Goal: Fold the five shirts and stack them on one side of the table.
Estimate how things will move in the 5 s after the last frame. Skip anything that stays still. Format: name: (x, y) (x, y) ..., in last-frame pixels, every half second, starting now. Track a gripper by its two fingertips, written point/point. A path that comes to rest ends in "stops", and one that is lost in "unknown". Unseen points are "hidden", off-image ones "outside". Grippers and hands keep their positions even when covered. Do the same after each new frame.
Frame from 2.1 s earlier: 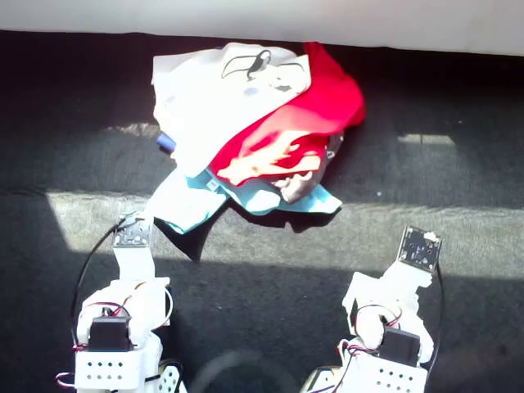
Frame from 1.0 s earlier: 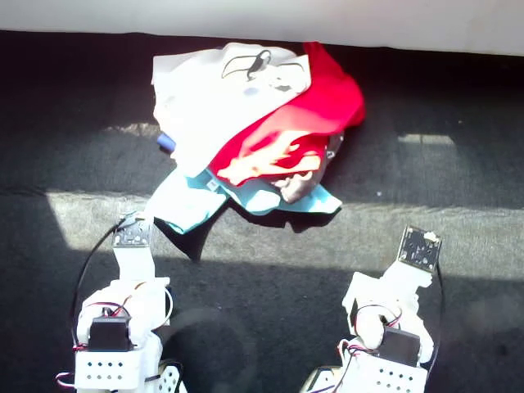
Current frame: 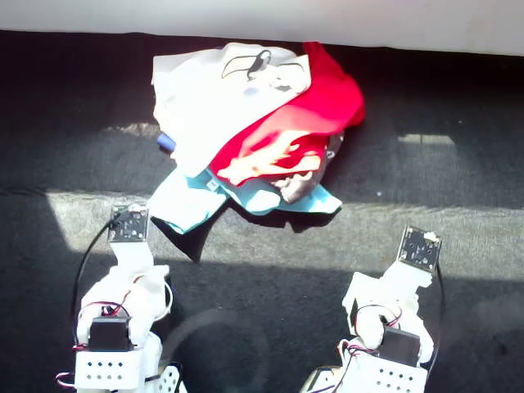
white printed shirt: (223, 102) (223, 102) (223, 102) (223, 102) (223, 102) (218, 99) (155, 107) (55, 123) (18, 135) (16, 136) hidden
red shirt: (292, 122) (292, 122) (292, 122) (292, 122) (292, 122) (289, 116) (203, 135) (62, 174) (19, 207) (20, 214) (20, 214)
dark grey shirt: (293, 158) (293, 158) (293, 158) (293, 158) (293, 158) (287, 156) (217, 164) (109, 181) (63, 208) stops
left gripper: (146, 270)/(156, 270) (117, 179)/(142, 178) (113, 125)/(150, 125) (154, 125)/(199, 129) (221, 131)/(284, 146) (219, 141)/(252, 146) outside outside outside outside (33, 92)/(90, 79)

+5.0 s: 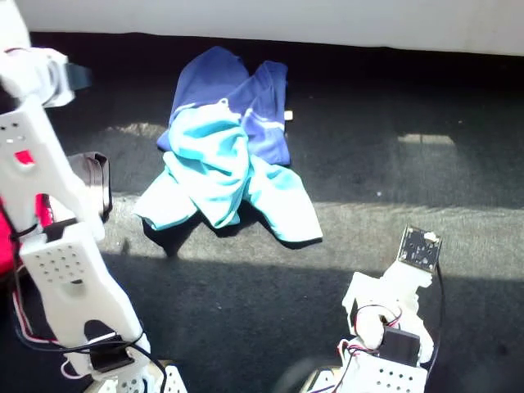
turquoise shirt: (225, 177) (225, 177) (225, 178) (194, 178) (137, 186) (75, 195) (13, 204) stops
left gripper: (33, 92)/(90, 79) (154, 147)/(211, 157) (203, 182)/(245, 196) (169, 167)/(186, 173) outside outside outside outside outside (217, 129)/(254, 135) (260, 156)/(288, 162)
right gripper: (377, 288)/(387, 291) (377, 288)/(387, 291) (377, 288)/(387, 291) (377, 288)/(387, 291) (377, 288)/(387, 291) (377, 288)/(387, 291) (377, 288)/(387, 291) (375, 253)/(392, 253) (409, 229)/(442, 235) (439, 213)/(485, 222) (449, 206)/(497, 213)

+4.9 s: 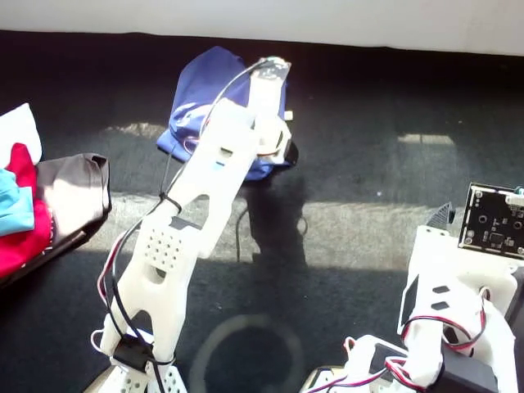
blue shirt: (228, 119) (226, 119) (223, 126) (210, 160) (196, 196) (188, 197) (187, 197) (187, 197) (188, 196) (185, 195) (178, 187)
left gripper: (260, 156)/(293, 164) (259, 153)/(269, 156) (213, 124)/(223, 127) (185, 131)/(196, 134) (149, 162)/(160, 164) (112, 164)/(133, 167) (147, 182)/(181, 189) (216, 213)/(243, 224) (223, 212)/(244, 221) (214, 169)/(227, 174) (153, 124)/(163, 126)
right gripper: (450, 203)/(501, 211) (442, 216)/(483, 221) (426, 219)/(444, 223) (422, 219)/(436, 223) (411, 217)/(426, 220) (377, 220)/(393, 220) (363, 228)/(382, 227) (387, 227)/(407, 231) (388, 228)/(409, 232) (385, 228)/(406, 230) (325, 237)/(347, 232)

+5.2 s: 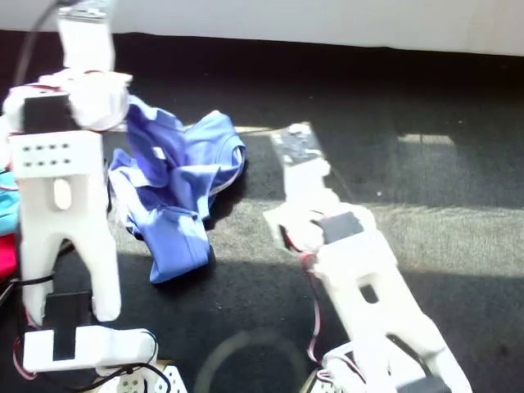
blue shirt: (174, 183) (160, 178) (160, 179) (172, 179) (204, 156) (220, 129) (241, 167) (248, 188) (247, 197) stops
left gripper: (115, 105)/(125, 106) (73, 111)/(84, 111) (65, 112)/(76, 112) (67, 112)/(77, 112) (75, 90)/(87, 91) (93, 67)/(106, 68) (127, 167)/(138, 168) (142, 229)/(153, 232) (135, 240)/(154, 244) (148, 241)/(173, 248) (151, 252)/(169, 259)
right gripper: (286, 244)/(308, 233) (189, 260)/(206, 249) (178, 248)/(191, 239) (211, 216)/(220, 210) (317, 133)/(328, 129) (384, 76)/(397, 73) (369, 145)/(379, 142) (358, 206)/(368, 203) (353, 232)/(363, 228) stops

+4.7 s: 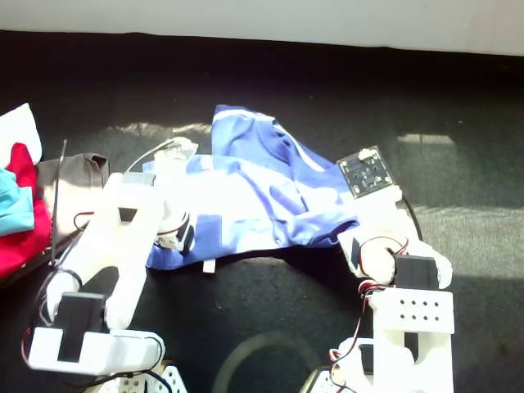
blue shirt: (246, 197) (244, 199) (243, 200) (243, 201) (243, 201) (243, 201) (245, 201) (246, 199) (251, 206) (257, 212) (258, 213)
left gripper: (161, 246)/(186, 254) (147, 255)/(164, 262) (146, 260)/(167, 268) (140, 262)/(165, 271) (136, 265)/(157, 273) (141, 267)/(156, 272) (144, 256)/(154, 260) (146, 237)/(155, 240) (146, 246)/(155, 250) stops
right gripper: (353, 232)/(363, 228) (353, 232)/(363, 228) (353, 232)/(363, 228) (353, 232)/(363, 228) (353, 232)/(363, 228) (351, 234)/(361, 231) (348, 241)/(358, 238) (346, 245)/(356, 241) (341, 276)/(352, 272) (343, 278)/(371, 267) (345, 277)/(372, 267)

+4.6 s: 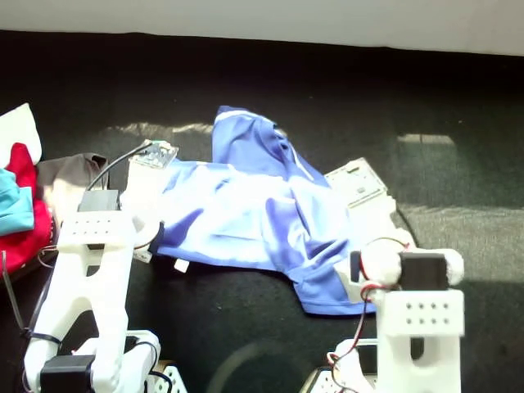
blue shirt: (258, 213) (258, 213) (258, 213) (258, 213) (261, 198) (265, 182) (276, 171) (283, 160) (284, 178) (291, 232) (291, 260)
left gripper: (146, 249)/(156, 252) (146, 249)/(156, 252) (146, 249)/(156, 252) (146, 249)/(156, 252) (142, 220)/(152, 223) (138, 191)/(148, 194) (112, 142)/(125, 144) (69, 104)/(85, 106) (50, 106)/(68, 111) (52, 138)/(69, 143) (32, 190)/(53, 195)
right gripper: (344, 277)/(376, 264) (345, 278)/(371, 268) (346, 278)/(366, 272) (347, 279)/(361, 276) (372, 246)/(385, 245) (396, 214)/(408, 213) (460, 153)/(472, 154) (522, 92)/(522, 96) (522, 125)/(522, 129) (522, 179)/(522, 184) (522, 237)/(522, 242)

